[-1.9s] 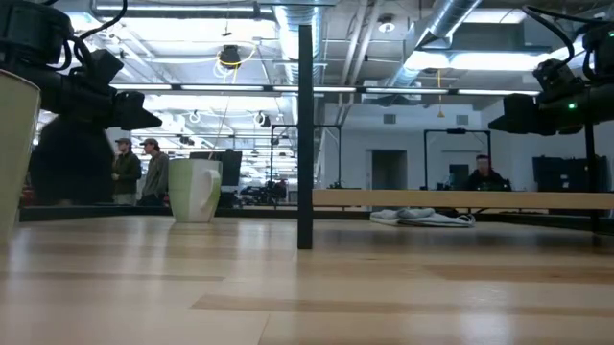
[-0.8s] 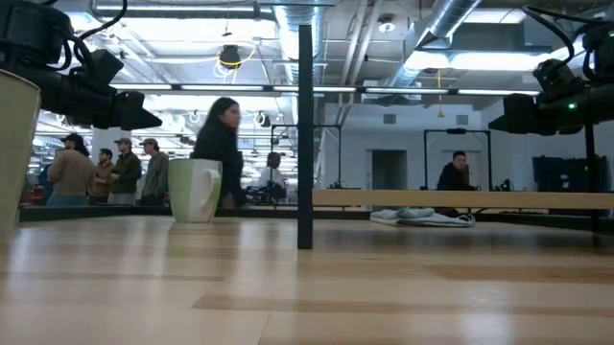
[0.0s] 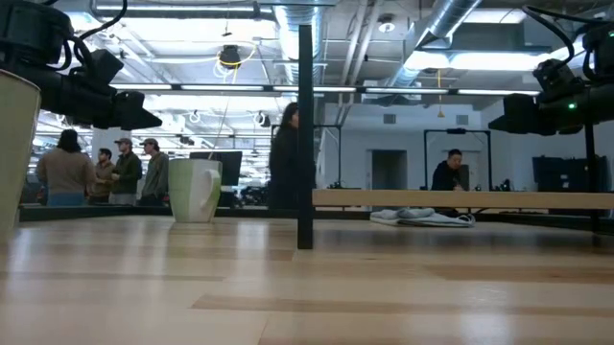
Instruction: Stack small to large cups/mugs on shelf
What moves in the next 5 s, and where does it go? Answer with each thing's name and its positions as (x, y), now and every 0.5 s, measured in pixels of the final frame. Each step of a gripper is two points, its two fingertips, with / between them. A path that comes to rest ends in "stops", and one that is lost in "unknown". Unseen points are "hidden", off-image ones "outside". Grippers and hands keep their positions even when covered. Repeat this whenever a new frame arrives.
robot's left gripper: (150, 123)/(160, 124) (151, 124)/(161, 122) (158, 118)/(167, 114) (170, 66)/(172, 55) (178, 37)/(178, 25) (162, 2)/outside (106, 63)/(104, 57) (78, 71)/(69, 66) (38, 76)/(19, 67) (14, 77)/outside (22, 78)/outside

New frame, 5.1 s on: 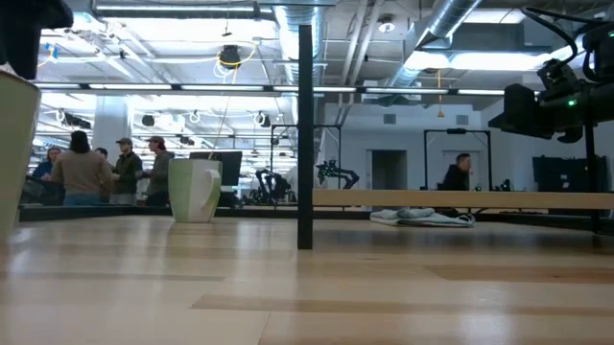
robot's left gripper: (28, 77)/outside (32, 72)/outside (30, 72)/outside (11, 94)/outside (18, 95)/outside (9, 123)/outside (13, 126)/outside (3, 125)/outside outside outside outside

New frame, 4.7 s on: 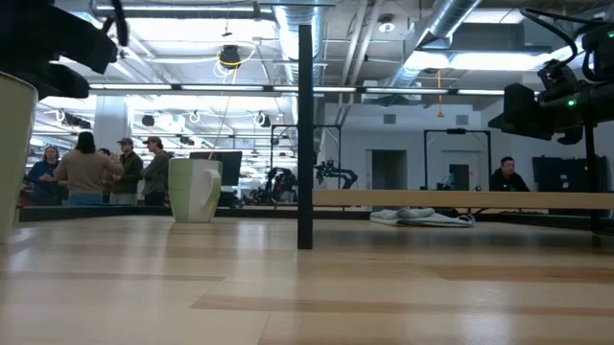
large light green mug: (2, 159) (3, 160) (3, 160) (3, 160) (4, 160) (4, 160) (7, 159) (14, 158) (29, 162) (81, 132) (142, 93)
robot's left gripper: outside outside outside outside outside outside (3, 162)/(1, 162) (35, 164)/(34, 164) (61, 167)/(60, 167) (121, 159)/(120, 159) (173, 108)/(173, 107)

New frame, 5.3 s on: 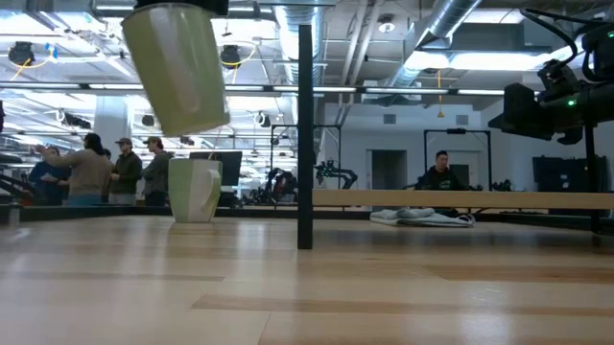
large light green mug: (178, 70) (214, 62) (244, 74) (272, 103) (312, 109) (324, 128) (328, 151) (324, 174) (319, 182) stops
robot's left gripper: (189, 83)/(189, 83) (219, 72)/(219, 72) (243, 81)/(243, 81) (271, 102)/(271, 102) (308, 108)/(308, 108) (324, 127)/(324, 127) (326, 147)/(326, 147) (322, 172)/(322, 172) (315, 182)/(315, 182) stops

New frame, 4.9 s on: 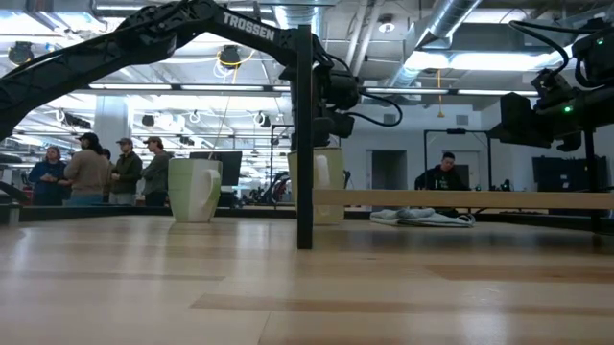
robot's left gripper: (312, 182)/(313, 182) (313, 182)/(313, 182) (310, 182)/(311, 182) (310, 182)/(311, 182) (310, 182)/(310, 182) (309, 182)/(309, 182) (310, 182)/(310, 181) (310, 181)/(311, 180) (308, 181)/(308, 181) (307, 181)/(307, 180) (307, 170)/(307, 169)

